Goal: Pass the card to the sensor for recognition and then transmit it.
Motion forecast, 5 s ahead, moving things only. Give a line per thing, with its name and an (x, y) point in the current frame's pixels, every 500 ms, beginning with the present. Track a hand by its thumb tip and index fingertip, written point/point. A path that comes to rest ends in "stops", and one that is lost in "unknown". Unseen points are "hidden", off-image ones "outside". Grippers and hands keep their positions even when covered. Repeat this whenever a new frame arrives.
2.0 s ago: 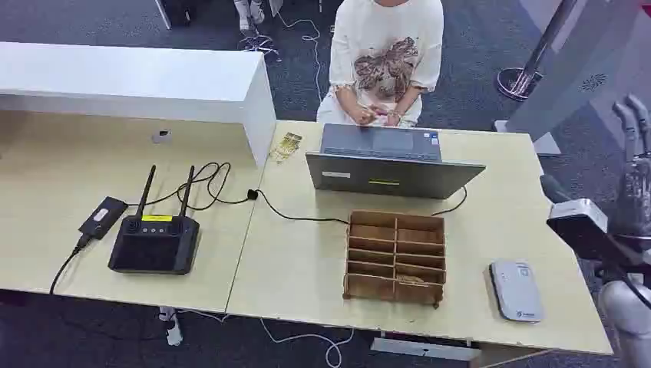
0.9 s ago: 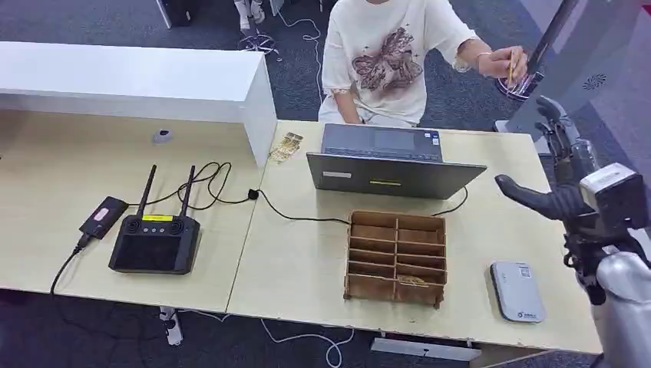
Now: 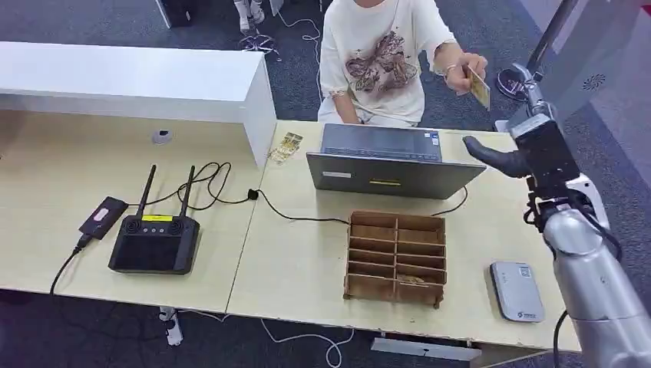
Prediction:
gold card: (478, 87) (440, 89) (437, 104) (442, 109) (454, 107) (466, 106) (463, 120) (457, 137) (452, 155) (448, 171) (484, 197)
right robot hand: (466, 139)/(515, 66) (441, 124)/(481, 48) (435, 125)/(471, 49) (443, 122)/(471, 59) (460, 116)/(477, 76) (477, 110)/(484, 92) (476, 121)/(481, 109) (471, 137)/(477, 125) (467, 154)/(473, 142) (463, 170)/(470, 157) (499, 196)/(505, 183)
human hand on the right: (468, 83)/(480, 78) (429, 81)/(439, 84) (421, 96)/(431, 98) (409, 97)/(415, 97) (393, 89)/(395, 86) (377, 82)/(374, 75) (377, 95)/(375, 94) (381, 114)/(380, 120) (383, 122)/(382, 130) stops

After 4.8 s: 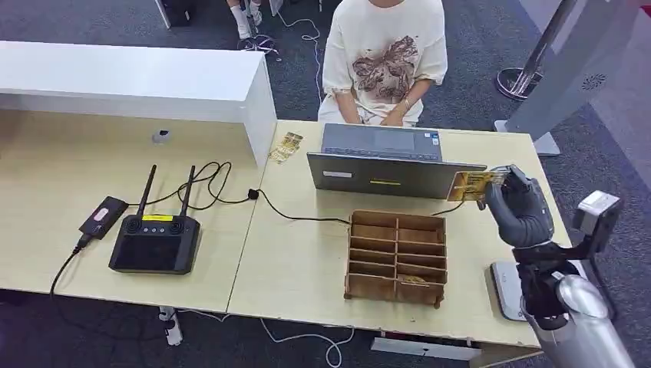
gold card: (474, 186) (498, 213) (512, 220) (520, 218) (524, 224) (537, 241) (550, 259) (553, 269) (549, 275) (544, 277) (541, 281)
right robot hand: (489, 186)/(495, 173) (515, 212)/(519, 199) (529, 219)/(533, 206) (536, 217)/(541, 205) (540, 224)/(545, 211) (552, 241)/(557, 229) (566, 259)/(571, 247) (569, 269)/(572, 257) (565, 273)/(568, 261) (557, 275)/(561, 263) (555, 280)/(560, 268)

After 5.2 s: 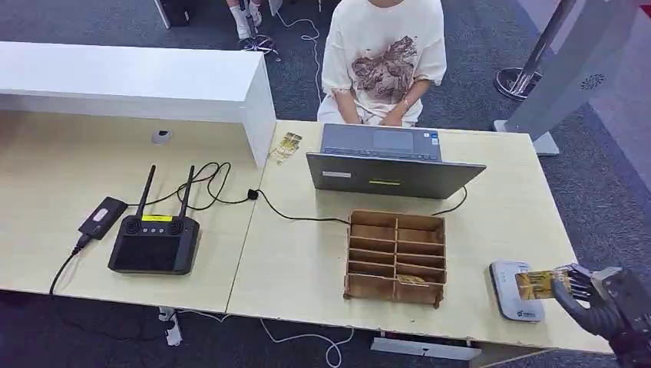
gold card: (541, 284) (541, 286) (540, 287) (539, 289) (537, 291) (537, 294) (527, 289) (520, 281) (521, 283) (523, 284) (525, 285)
right robot hand: (555, 284)/(560, 271) (554, 285)/(559, 272) (553, 286)/(558, 273) (552, 287)/(557, 274) (550, 289)/(555, 277) (550, 292)/(555, 280) (540, 287)/(544, 275) (531, 279)/(536, 268) (530, 280)/(535, 270) (532, 281)/(537, 271) (535, 282)/(540, 273)

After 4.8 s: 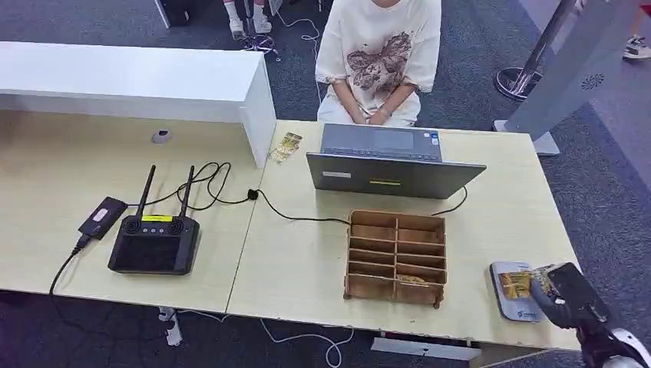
gold card: (524, 285) (528, 287) (527, 290) (527, 291) (527, 287) (524, 269) (496, 225) (524, 213) (569, 202) (578, 146) (528, 104)
right robot hand: (533, 282)/(538, 271) (538, 284)/(543, 274) (536, 288)/(542, 278) (535, 290)/(541, 280) (536, 286)/(542, 277) (536, 268)/(541, 257) (507, 223)/(512, 213) (536, 211)/(542, 201) (583, 201)/(590, 189) (594, 144)/(600, 132) (540, 105)/(546, 88)
human hand on the right: (369, 121)/(368, 129) (368, 122)/(367, 130) (369, 122)/(368, 130) (370, 122)/(369, 130) (370, 122)/(369, 130) (370, 122)/(369, 130) (370, 122)/(369, 130) (370, 122)/(369, 130) (366, 116)/(364, 126) (386, 30)/(391, 25) (398, 7)/(404, 0)

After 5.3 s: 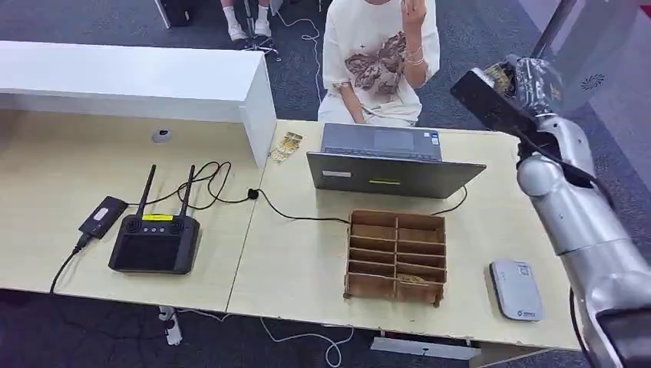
gold card: (490, 81) (465, 79) (464, 79) (464, 78) (463, 77) (450, 69) (434, 58) hidden hidden hidden hidden
right robot hand: (499, 86)/(506, 66) (473, 86)/(476, 65) (472, 84)/(475, 64) (471, 83)/(476, 62) (471, 83)/(477, 60) (481, 86)/(496, 52) (493, 89)/(519, 42) (491, 103)/(525, 51) (504, 131)/(544, 79) (587, 208)/(627, 161) (544, 291)/(622, 238)
human hand on the right: (403, 5)/(408, 0) (432, 75)/(444, 78) (436, 77)/(448, 80) (438, 78)/(451, 80) (438, 78)/(451, 79) (434, 73)/(438, 70) (427, 66)/(420, 57) (405, 94)/(400, 93) (384, 122)/(382, 130) stops

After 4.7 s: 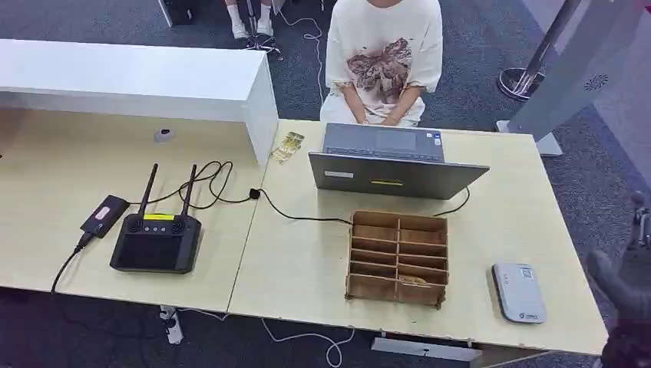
right robot hand: (593, 255)/(637, 196) (511, 315)/(612, 265) (475, 323)/(571, 274) (454, 327)/(515, 274) (432, 331)/(464, 275) (415, 337)/(437, 278) (413, 331)/(431, 273) (412, 327)/(428, 271) (411, 324)/(426, 269) (411, 320)/(424, 270) (416, 311)/(425, 283)

